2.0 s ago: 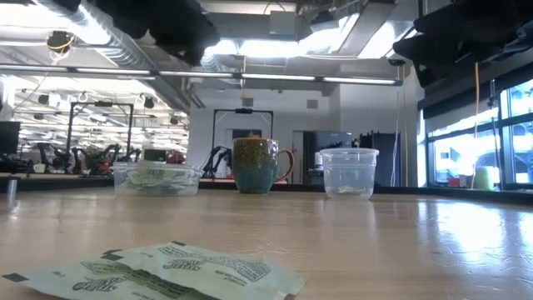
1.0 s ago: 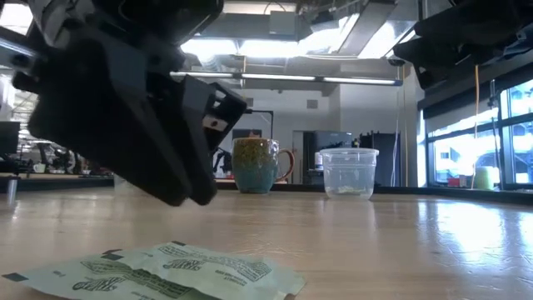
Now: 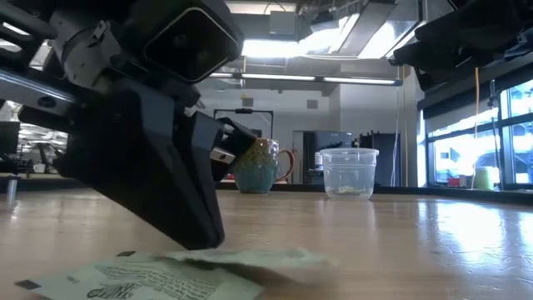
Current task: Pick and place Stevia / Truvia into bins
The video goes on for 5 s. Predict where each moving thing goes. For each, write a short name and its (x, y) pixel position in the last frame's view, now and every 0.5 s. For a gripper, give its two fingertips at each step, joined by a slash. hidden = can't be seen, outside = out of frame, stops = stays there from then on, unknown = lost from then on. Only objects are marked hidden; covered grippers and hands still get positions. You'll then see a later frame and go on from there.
green Stevia packet: (252, 262) (250, 238) (249, 212) (157, 203) (102, 206) (106, 208) (102, 208) (99, 208) (101, 207) (95, 204) (143, 145)
robot's left gripper: (213, 257)/(208, 259) (249, 245)/(249, 245) (258, 230)/(258, 230) (116, 212)/(116, 212) (86, 201)/(85, 201) (109, 173)/(101, 171) (105, 205)/(97, 205) (96, 211)/(95, 211) (99, 213)/(90, 215) (93, 215)/(93, 215) (131, 132)/(131, 132)
robot's right gripper: (414, 36)/(395, 55) (414, 36)/(395, 55) (414, 36)/(395, 55) (415, 40)/(395, 58) (415, 41)/(395, 59) (415, 41)/(395, 59) (416, 46)/(396, 63) (416, 46)/(396, 64) (417, 48)/(397, 65) (417, 51)/(397, 67) (418, 53)/(398, 69)

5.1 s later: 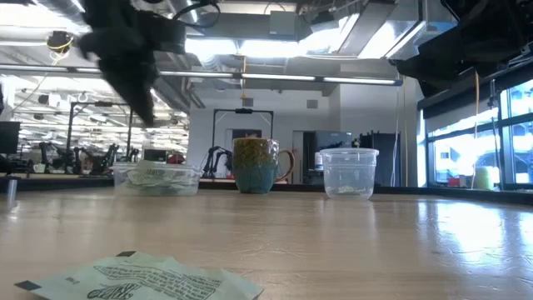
green Stevia packet: (155, 131) (157, 157) (152, 173) (153, 173) (153, 173) (153, 173) (153, 173) hidden hidden (153, 173) (153, 173)
green Stevia packet: (142, 282) (142, 282) (142, 282) (142, 282) (142, 282) (142, 282) (142, 282) (165, 290) (173, 262) (173, 136) (159, 125)
robot's left gripper: (147, 125)/(147, 125) (159, 149)/(159, 149) (149, 176)/(149, 176) (153, 158)/(153, 159) (185, 82)/(178, 76) (193, 57)/(168, 44) (168, 179)/(131, 175) (158, 292)/outside (146, 287)/(137, 289) (161, 99)/(159, 98) (149, 108)/(149, 108)

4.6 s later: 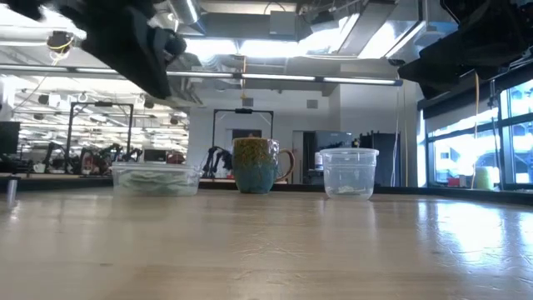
green Stevia packet: (173, 103) (154, 134) (155, 155) (156, 166) stops
robot's left gripper: (167, 95)/(167, 95) (143, 121)/(143, 121) (146, 149)/(146, 149) (144, 156)/(144, 157) (137, 150)/(137, 150) (185, 72)/(185, 69) (159, 52)/(157, 47) (147, 67)/(145, 63) (145, 84)/(144, 81) stops
robot's right gripper: (419, 57)/(399, 73) (419, 58)/(399, 73) (419, 58)/(399, 73) (419, 59)/(399, 75) (419, 60)/(399, 75) (417, 44)/(399, 61) (409, 67)/(399, 80) (410, 80)/(403, 91) (422, 64)/(413, 76) (420, 72)/(410, 83) (419, 71)/(410, 82)

